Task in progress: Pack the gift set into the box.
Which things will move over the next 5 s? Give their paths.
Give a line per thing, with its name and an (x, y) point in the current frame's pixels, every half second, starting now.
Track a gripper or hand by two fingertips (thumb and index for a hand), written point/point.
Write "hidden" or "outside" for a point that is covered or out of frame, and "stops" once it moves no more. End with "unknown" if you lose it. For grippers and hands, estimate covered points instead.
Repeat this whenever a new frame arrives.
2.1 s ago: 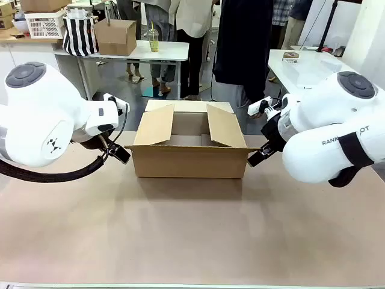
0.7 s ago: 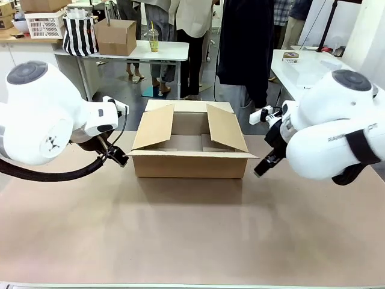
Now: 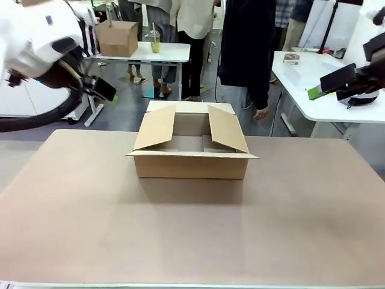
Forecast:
hand on the left: (266, 115)/(260, 119) (266, 115)/(260, 119) (267, 114)/(261, 118) (267, 114)/(261, 118) (265, 114)/(259, 118) (259, 113)/(255, 118) (252, 111)/(250, 115) (276, 92)/(277, 93) (301, 72)/(305, 71) (309, 75)/(314, 73) (312, 83)/(318, 82)
robot's left gripper: (111, 98)/(80, 87) (129, 94)/(101, 93) (87, 33)/(73, 63) (98, 38)/(82, 64) (128, 50)/(109, 74) (177, 99)/(152, 107) (179, 116)/(155, 108) (180, 124)/(157, 114) (168, 122)/(145, 110) (165, 112)/(141, 101) (149, 97)/(123, 85)
robot's right gripper: (333, 97)/(307, 95) (335, 94)/(316, 80) (347, 75)/(362, 31) (345, 88)/(349, 51) (348, 86)/(353, 47) stops

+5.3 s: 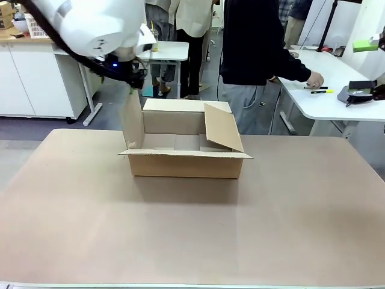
gray CAMPUS pencil case: (358, 94) (358, 94) (358, 94) (358, 94) (358, 94) (358, 94) (358, 94) (358, 94) (357, 88) (355, 79) hidden
white pen with black cap: (316, 88) (311, 80) (306, 73) hidden hidden hidden hidden hidden hidden hidden hidden
black and yellow highlighter: (322, 92) (322, 92) (322, 92) (322, 92) (322, 92) hidden (309, 73) hidden hidden hidden hidden
hand on the left: (315, 87)/(320, 87) (313, 81)/(318, 80) (311, 74)/(316, 73) (313, 81)/(319, 80) (317, 87)/(324, 86) (317, 62)/(322, 61) (313, 68)/(318, 68) (327, 87)/(335, 89) (341, 97)/(351, 99) (338, 90)/(348, 90) outside
robot's left gripper: (131, 93)/(104, 82) (107, 108)/(77, 106) (113, 120)/(86, 130) (109, 119)/(84, 131) stops
robot's right gripper: (348, 87)/(352, 48) (347, 87)/(352, 48) (348, 87)/(353, 48) (348, 87)/(353, 48) (360, 86)/(346, 53) (254, 93)/(229, 78) (244, 106)/(218, 109) (237, 105)/(211, 109) (235, 109)/(211, 119) (227, 110)/(204, 121) (217, 111)/(194, 120)

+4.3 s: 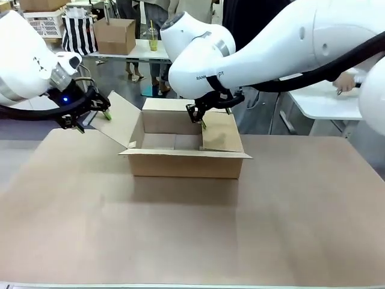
translucent plastic basket: (307, 72) hidden hidden (307, 72) (307, 72) (307, 72) hidden hidden hidden hidden (259, 80)
gray CAMPUS pencil case: (355, 79) hidden hidden hidden (308, 70) (308, 70) hidden hidden hidden hidden (262, 77)
hand on the left: (338, 90)/(348, 90) outside outside outside outside (238, 108)/(234, 112) (236, 110)/(233, 113) outside outside (279, 75)/(278, 84) (248, 77)/(246, 88)
hand on the right: outside outside outside outside outside outside outside (287, 52)/(294, 50) outside outside (268, 65)/(274, 67)
robot's right gripper: (229, 115)/(206, 126) (219, 106)/(196, 114) (220, 114)/(197, 124) (231, 105)/(208, 117) (248, 97)/(223, 108) (264, 105)/(237, 112) (283, 114)/(256, 116) (283, 121)/(257, 119) (284, 118)/(259, 117) stops

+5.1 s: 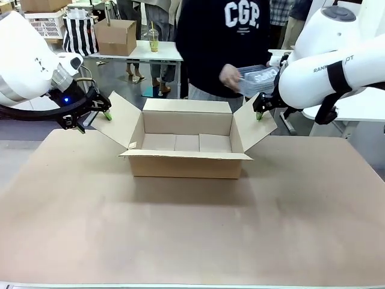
translucent plastic basket: (259, 80) (223, 75) (196, 93) (188, 131) (188, 138) stops
gray CAMPUS pencil case: (262, 77) (225, 70) (200, 88) (193, 131) (194, 141) stops
hand on the left: (241, 77)/(238, 89) (190, 66)/(189, 81) (156, 80)/(149, 84) (147, 125)/(140, 128) (149, 136)/(142, 139) (159, 114)/(141, 126) outside outside outside outside outside
hand on the right: (268, 65)/(274, 67) (248, 63)/(256, 69) (235, 82)/(244, 90) (222, 116)/(235, 125) (218, 126)/(233, 138) (218, 110)/(233, 122) outside outside outside outside outside

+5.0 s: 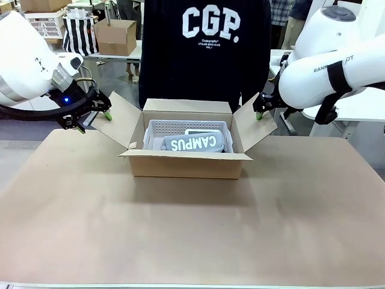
hand on the left: outside outside outside outside outside outside (134, 128)/(129, 131) (140, 122)/(133, 128) (146, 116)/(137, 125) (151, 113)/(139, 124) (141, 125)/(129, 141)
hand on the right: outside outside (246, 129)/(248, 134) (244, 129)/(246, 134) (243, 130)/(246, 135) (242, 130)/(245, 135) (239, 129)/(242, 134) (233, 124)/(239, 131) (227, 119)/(236, 129) (223, 116)/(235, 128) (203, 114)/(215, 126)
robot's left gripper: (110, 119)/(84, 131) (110, 119)/(84, 131) (117, 107)/(92, 122) (107, 70)/(95, 101) (61, 53)/(67, 93) (72, 53)/(75, 92) stops
robot's right gripper: (284, 118)/(258, 117) (284, 118)/(258, 117) (284, 108)/(258, 103) (301, 92)/(282, 67) (352, 99)/(354, 63) (342, 96)/(340, 62) (346, 97)/(344, 62) stops

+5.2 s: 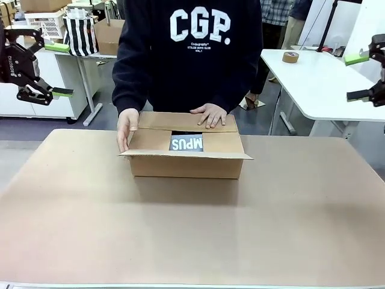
brown cardboard box: (186, 145) (186, 145) (185, 146) (194, 156) (191, 156) (191, 169) stops
hand on the left: (134, 129)/(126, 151) (149, 123)/(147, 132) (163, 132)/(150, 147) (167, 126)/(140, 138) (182, 112)/(171, 121) (176, 129)/(162, 135) (175, 132)/(160, 137) (174, 131)/(158, 135) stops
hand on the right: (191, 111)/(199, 124) (191, 113)/(200, 123) (195, 119)/(203, 126) (217, 134)/(229, 140) (202, 112)/(210, 121) (203, 127)/(215, 134) (203, 131)/(216, 137) stops
robot's left gripper: (69, 52)/(73, 92) (69, 52)/(73, 92) (69, 52)/(73, 92) (69, 52)/(73, 92) (69, 52)/(73, 92) (69, 52)/(73, 92) (69, 52)/(73, 92) (69, 52)/(73, 92) (100, 69)/(102, 100) (144, 97)/(144, 112) (143, 103)/(143, 113)
robot's right gripper: (346, 98)/(344, 63) (346, 98)/(344, 63) (346, 98)/(344, 63) (346, 98)/(344, 63) (346, 98)/(344, 63) (346, 98)/(344, 63) (346, 98)/(344, 63) (346, 98)/(344, 63) (308, 101)/(301, 77) (247, 107)/(246, 108) (244, 108)/(244, 112)

